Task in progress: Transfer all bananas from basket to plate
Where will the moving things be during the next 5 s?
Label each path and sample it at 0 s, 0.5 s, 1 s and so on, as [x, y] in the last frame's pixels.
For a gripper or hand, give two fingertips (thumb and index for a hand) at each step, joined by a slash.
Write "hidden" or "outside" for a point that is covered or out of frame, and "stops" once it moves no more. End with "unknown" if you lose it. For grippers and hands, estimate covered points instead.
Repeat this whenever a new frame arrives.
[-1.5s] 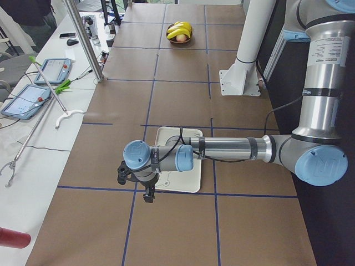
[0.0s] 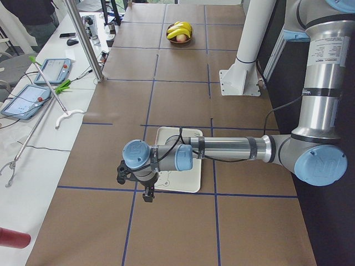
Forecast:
robot's right gripper: outside outside outside outside [168, 6]/[169, 3] [173, 14]/[174, 10] [179, 23]/[179, 19] [181, 30]/[181, 25] [182, 31]/[182, 26] [183, 33]/[183, 27] [183, 33]/[183, 29]

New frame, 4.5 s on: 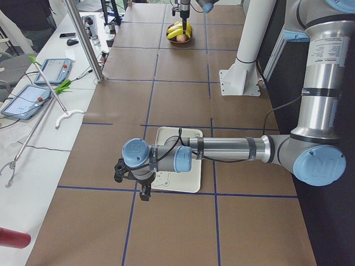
yellow banana: [179, 32] [178, 32] [178, 32] [174, 35] [172, 41] [172, 53] [173, 59] [175, 64] [176, 65] stops
human hand on the left: outside outside [69, 19]/[71, 22] [41, 38]/[41, 42] [31, 40]/[30, 44] [52, 12]/[54, 15] outside outside outside outside outside
robot's left gripper: [149, 195]/[152, 175] [149, 195]/[152, 175] [149, 195]/[152, 175] [144, 189]/[147, 169] [139, 165]/[140, 147] [142, 124]/[139, 109] [152, 94]/[147, 80] [162, 76]/[158, 61] [168, 71]/[164, 57] [171, 70]/[168, 57] [170, 67]/[169, 62]
robot's right gripper: [183, 33]/[183, 27] [183, 33]/[183, 29] [183, 31]/[182, 29] [178, 30]/[178, 28] [176, 41]/[176, 40] [177, 54]/[177, 54] [178, 60]/[178, 61] [179, 65]/[179, 66] [182, 67]/[182, 67] stops

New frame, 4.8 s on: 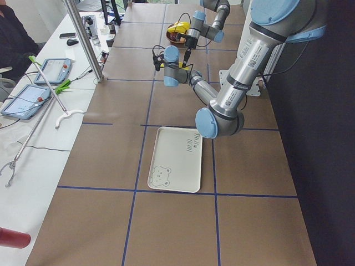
yellow banana: [175, 66] [174, 67] [170, 76] [163, 104] [170, 137] [175, 163] [174, 169] stops
human hand on the left: outside outside [81, 26]/[85, 29] [91, 25]/[95, 28] [91, 27]/[96, 30] [85, 24]/[90, 27] [59, 7]/[64, 9] outside outside outside outside
robot's left gripper: [171, 68]/[169, 60] [170, 67]/[169, 62] [164, 76]/[162, 72] [156, 112]/[155, 107] [166, 154]/[165, 148] [170, 164]/[169, 158] [170, 169]/[169, 155] [169, 165]/[168, 149] [168, 162]/[168, 146] stops
robot's right gripper: [182, 67]/[182, 67] [183, 66]/[183, 67] [184, 59]/[184, 61] [176, 49]/[177, 50] [176, 42]/[176, 40] [177, 38]/[177, 35] [177, 32]/[176, 28] [180, 23]/[178, 18] [181, 21]/[180, 16] [181, 24]/[181, 19] [181, 26]/[180, 23]

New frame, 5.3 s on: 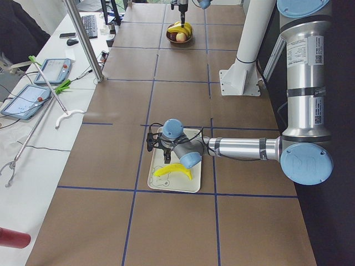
yellow banana: [180, 27] [180, 27] [180, 26] [177, 19] [175, 11] [173, 18] [172, 38] [181, 54] [184, 59] [184, 61] [184, 63]
human hand on the left: outside outside [34, 6]/[39, 4] [55, 11]/[59, 11] [75, 16]/[80, 18] [86, 20]/[92, 22] [88, 22]/[94, 24] [73, 33]/[79, 32] [69, 36]/[75, 37] [71, 37]/[77, 39] [73, 38]/[78, 40]
robot's left gripper: [166, 159]/[166, 144] [166, 159]/[166, 144] [166, 159]/[165, 143] [165, 159]/[165, 143] [165, 159]/[165, 143] [162, 151]/[161, 136] [155, 122]/[152, 107] [162, 86]/[157, 72] [171, 71]/[167, 57] [179, 65]/[176, 52] [179, 62]/[178, 56]
robot's right gripper: [181, 26]/[181, 23] [182, 26]/[181, 23] [182, 26]/[181, 23] [181, 25]/[181, 23] [178, 10]/[178, 8] [169, 11]/[170, 10] [171, 36]/[172, 36] [185, 56]/[185, 56] [186, 60]/[186, 59] stops

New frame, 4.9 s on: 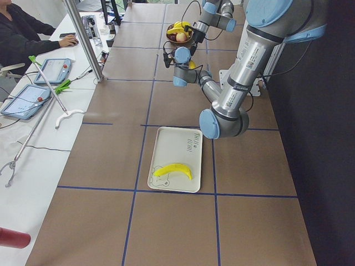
yellow banana: [185, 63] [181, 66] [178, 69] [176, 88] [176, 124] [176, 141] [175, 143] stops
robot's left gripper: [179, 62]/[178, 56] [177, 62]/[176, 57] [174, 64]/[173, 59] [163, 87]/[162, 82] [167, 131]/[166, 126] [170, 148]/[168, 139] [171, 149]/[168, 133] [168, 144]/[165, 129] stops
robot's right gripper: [187, 61]/[186, 60] [189, 61]/[188, 60] [191, 55]/[190, 55] [184, 41]/[184, 41] [178, 31]/[178, 29] [178, 30]/[178, 26] [180, 26]/[179, 21] [182, 24]/[181, 19] [181, 29]/[180, 23] [182, 31]/[181, 25] [182, 32]/[182, 27]

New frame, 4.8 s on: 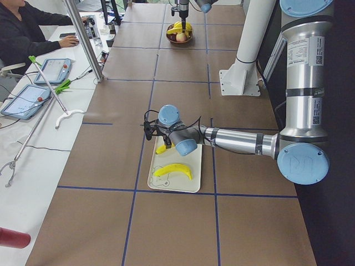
yellow banana: [178, 30] [177, 29] [176, 26] [171, 20] [176, 30] [181, 40] [186, 50] [187, 53] [187, 53] [187, 54] [177, 71]
human hand on the right: [83, 21]/[87, 19] [83, 21]/[87, 19] [83, 21]/[87, 19] [82, 21]/[86, 18] [82, 21]/[85, 18] [82, 21]/[85, 18] [82, 21]/[85, 18] [82, 21]/[85, 18] [82, 21]/[85, 18] [81, 21]/[85, 19] [66, 27]/[69, 24]
robot's left gripper: [167, 144]/[163, 129] [166, 144]/[163, 129] [165, 145]/[162, 129] [163, 142]/[160, 126] [156, 124]/[154, 109] [162, 92]/[158, 77] [170, 67]/[165, 53] [175, 58]/[171, 45] [178, 56]/[175, 46] [177, 54]/[175, 49] [172, 60]/[171, 55]
robot's right gripper: [182, 32]/[182, 26] [182, 31]/[182, 28] [180, 23]/[180, 21] [175, 21]/[175, 20] [176, 43]/[177, 43] [185, 52]/[186, 51] [188, 54]/[188, 53] [189, 55]/[189, 54] [190, 55]/[190, 54] [190, 54]/[190, 53] [190, 48]/[190, 48]

